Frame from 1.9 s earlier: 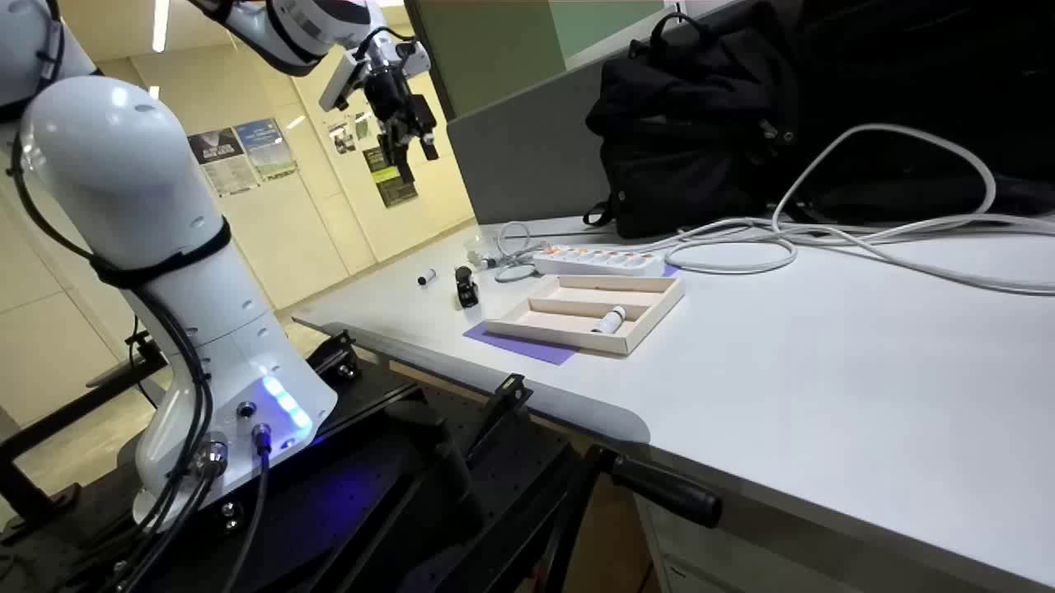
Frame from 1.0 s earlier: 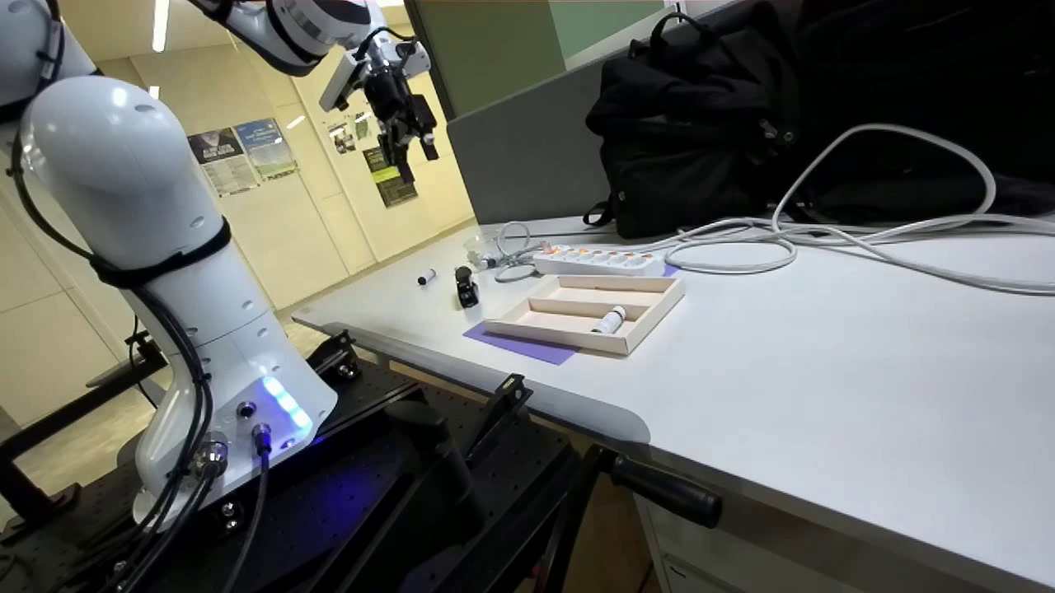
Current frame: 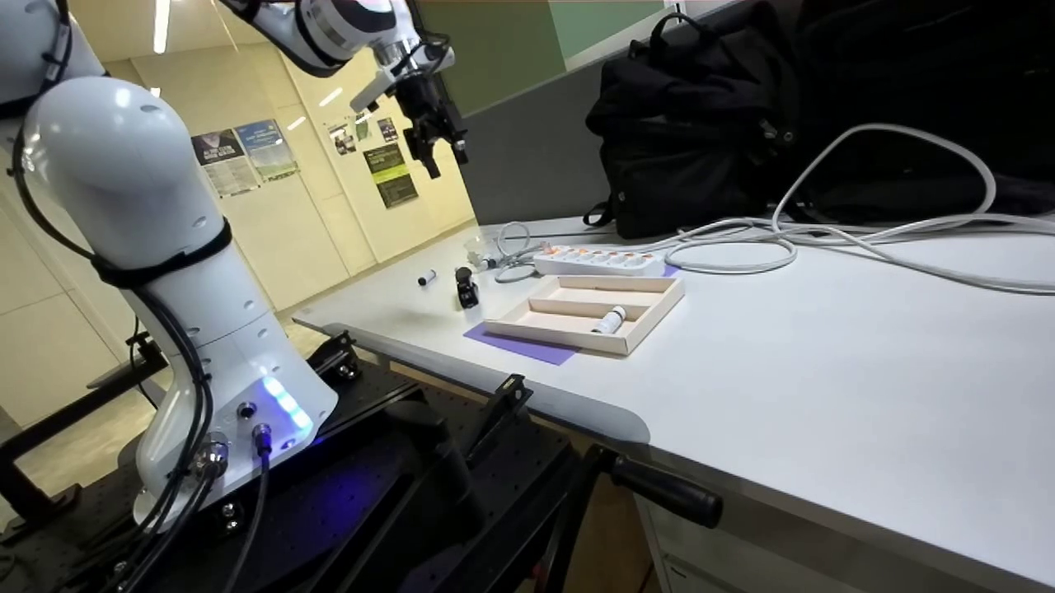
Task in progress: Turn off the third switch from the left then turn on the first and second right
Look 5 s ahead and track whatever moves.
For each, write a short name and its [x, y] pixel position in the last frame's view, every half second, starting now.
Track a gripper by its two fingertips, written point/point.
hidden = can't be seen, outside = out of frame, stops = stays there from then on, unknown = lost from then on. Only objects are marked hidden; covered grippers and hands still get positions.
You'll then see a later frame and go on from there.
gripper: [465, 163]/[439, 175] [545, 173]/[514, 185] [546, 173]/[515, 185] [566, 191]/[542, 197] [579, 217]/[571, 218] [582, 234]/[582, 234] [585, 248]/[585, 248] [581, 249]/[581, 249] stops

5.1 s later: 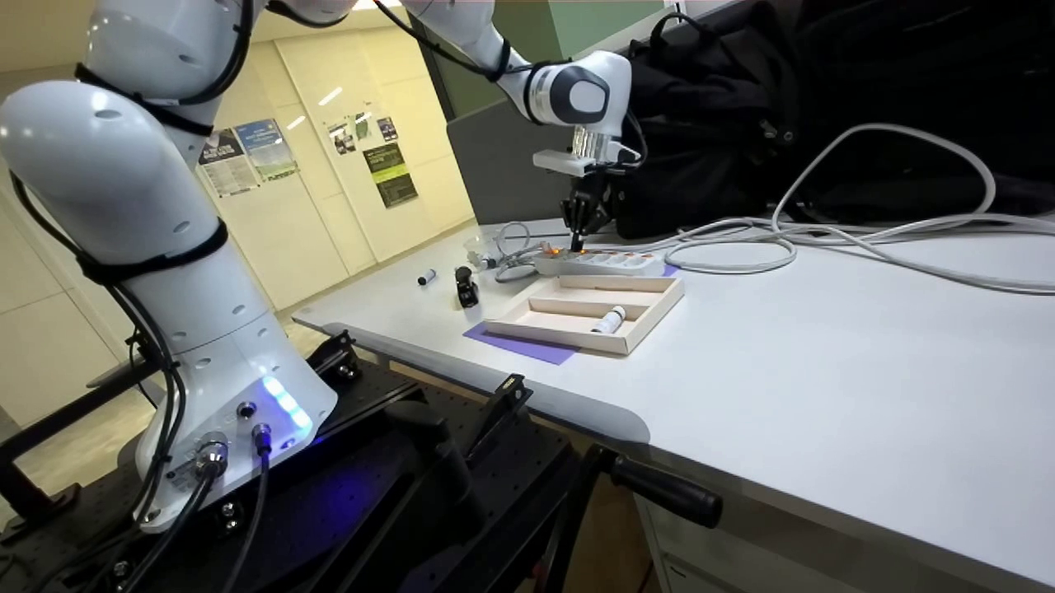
gripper: [577, 251]/[577, 251] [577, 251]/[577, 251] [578, 249]/[578, 249] [581, 244]/[581, 244] [613, 215]/[613, 215] [644, 231]/[644, 231] [645, 230]/[644, 231] [654, 252]/[654, 252] stops

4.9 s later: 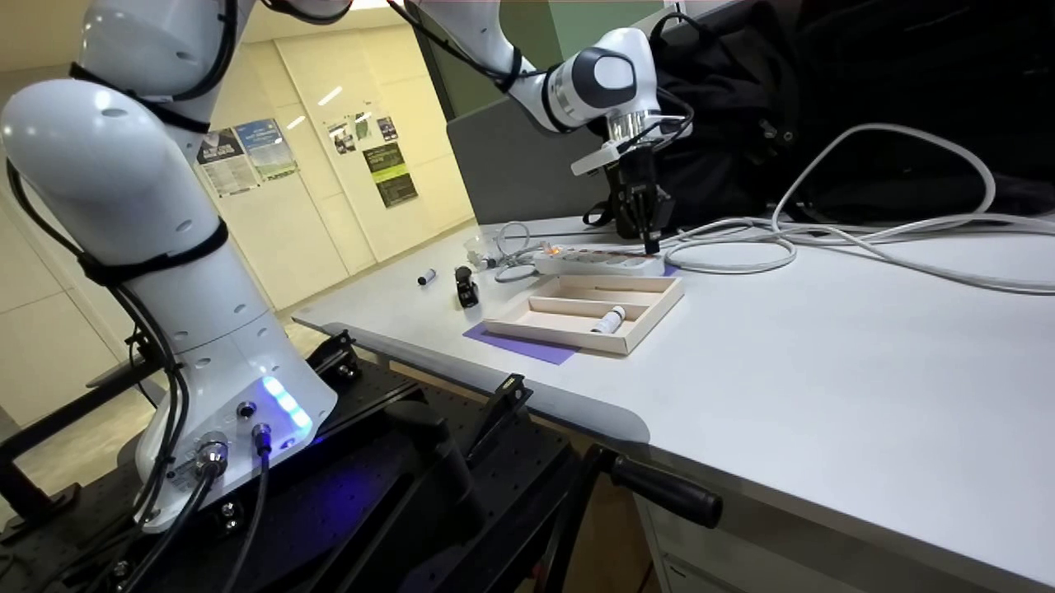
gripper: [654, 252]/[654, 252] [654, 252]/[654, 252] [655, 252]/[654, 252] [655, 252]/[655, 252] [662, 255]/[662, 255] [659, 257]/[659, 256] [658, 250]/[658, 250] [649, 221]/[649, 221] [631, 241]/[630, 241] [631, 251]/[631, 251] [630, 253]/[630, 253]

